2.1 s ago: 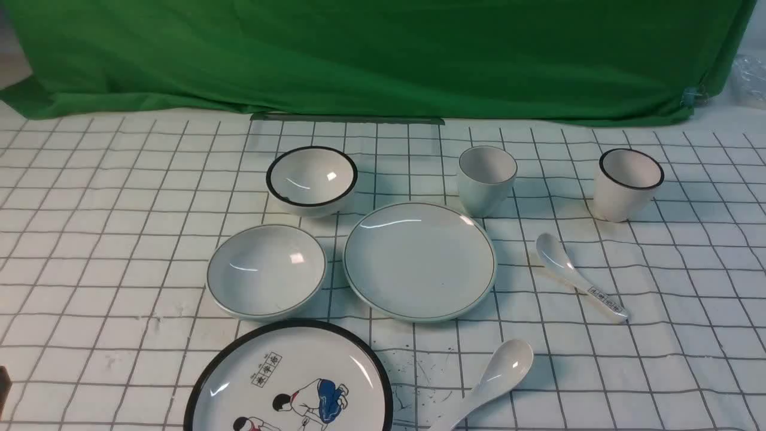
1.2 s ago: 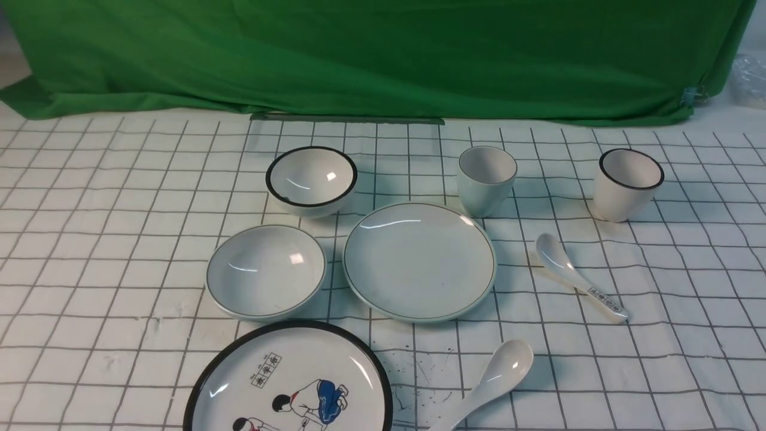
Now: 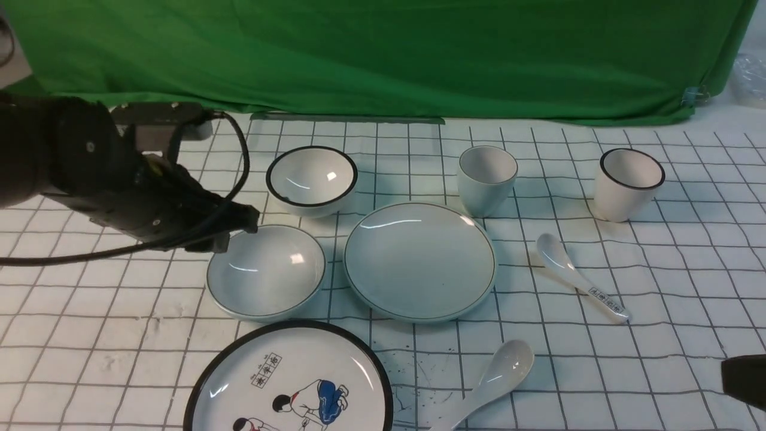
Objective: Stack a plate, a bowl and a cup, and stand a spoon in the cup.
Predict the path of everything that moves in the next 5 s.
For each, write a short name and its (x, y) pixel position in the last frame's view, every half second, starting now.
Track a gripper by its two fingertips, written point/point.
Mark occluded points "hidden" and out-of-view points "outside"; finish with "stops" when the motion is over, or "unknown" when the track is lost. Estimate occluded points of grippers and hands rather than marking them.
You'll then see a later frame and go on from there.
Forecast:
pale bowl with thin rim: (266, 273) (266, 273) (302, 194) (426, 227) (432, 235) stops
pale cup with thin rim: (486, 181) (486, 181) (486, 181) (486, 181) (486, 181) (486, 181) (487, 181) (474, 176) (448, 177) (431, 217) (431, 217)
robot's left gripper: (211, 240)/(225, 241) (204, 286)/(240, 285) (253, 193)/(256, 192) (381, 222)/(384, 221) (385, 233)/(401, 231) (356, 199)/(366, 200) (306, 211)/(307, 211) stops
robot's right gripper: (731, 373)/(737, 372) (703, 377)/(713, 375) (698, 361)/(710, 359) (692, 334)/(706, 332) (676, 287)/(693, 284) (520, 135)/(571, 129) (503, 167)/(544, 166) (517, 143)/(524, 143) (460, 175)/(468, 173) (443, 201)/(461, 194) (493, 178)/(509, 168)

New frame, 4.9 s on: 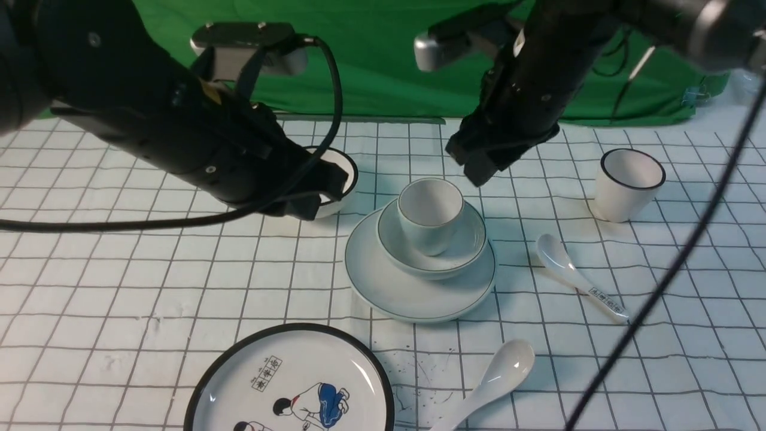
plain white ceramic spoon: (486, 385) (486, 385) (481, 366) (465, 293) (427, 134) (420, 154) (419, 186) stops
robot's left gripper: (312, 206)/(312, 206) (301, 232)/(301, 232) (298, 249)/(298, 249) (299, 249)/(300, 249) (300, 247)/(301, 247) (294, 246)/(294, 246) (261, 194)/(261, 195) outside/(0, 145) (10, 252)/(11, 252) (10, 250)/(10, 251) outside
robot's right gripper: (475, 174)/(497, 160) (514, 409)/(526, 354) outside/(457, 380) (427, 296)/(430, 288) (419, 130)/(426, 127) (405, 150)/(415, 147) (464, 126)/(480, 118) outside outside outside outside

